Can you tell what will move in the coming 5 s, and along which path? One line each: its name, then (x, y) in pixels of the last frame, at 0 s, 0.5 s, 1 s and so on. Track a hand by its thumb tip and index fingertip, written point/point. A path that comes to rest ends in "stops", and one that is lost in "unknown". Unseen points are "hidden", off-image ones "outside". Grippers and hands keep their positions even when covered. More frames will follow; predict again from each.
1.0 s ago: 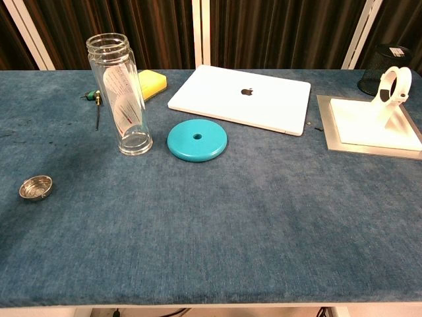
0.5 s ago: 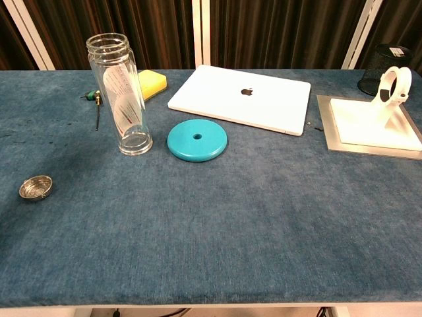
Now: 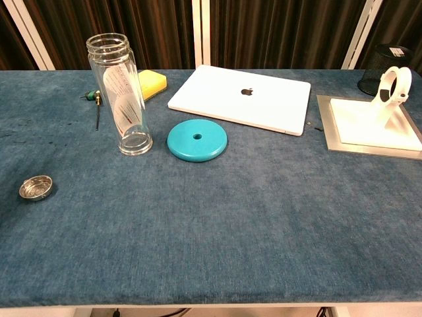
small metal tea strainer: (36, 188) (36, 188) (36, 188) (36, 188) (36, 188) (37, 187) (29, 172) (15, 151) hidden (53, 16) (86, 27)
left robot hand: outside (20, 189)/(26, 168) (26, 189)/(29, 176) (31, 186)/(32, 178) (33, 184)/(33, 179) (33, 183)/(33, 179) (23, 167)/(23, 163) (7, 145)/(7, 142) outside (46, 4)/(49, 3) (81, 14)/(83, 12)

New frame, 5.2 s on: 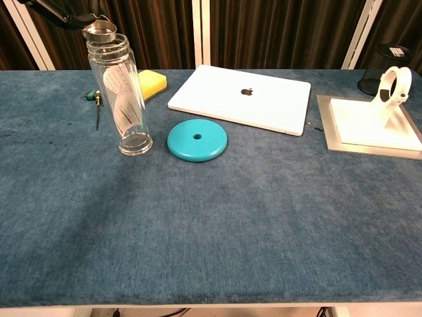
small metal tea strainer: (100, 32) (103, 35) (106, 37) (107, 37) (108, 39) (108, 47) (108, 47) (108, 47) (108, 48) (110, 51) (112, 55)
left robot hand: (95, 18)/(96, 15) (99, 22)/(99, 19) (102, 23)/(102, 20) (104, 24)/(104, 20) (105, 27)/(105, 24) (103, 23)/(113, 25) (87, 22)/(86, 4) (94, 25)/(99, 33) (101, 30)/(107, 46) (112, 37)/(110, 50) (119, 45)/(113, 54)

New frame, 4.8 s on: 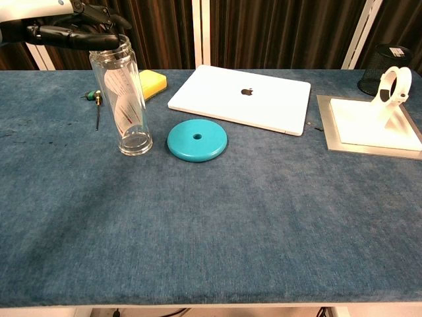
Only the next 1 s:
left robot hand: (119, 43)/(113, 54) (119, 47)/(113, 55) (103, 30)/(104, 32)

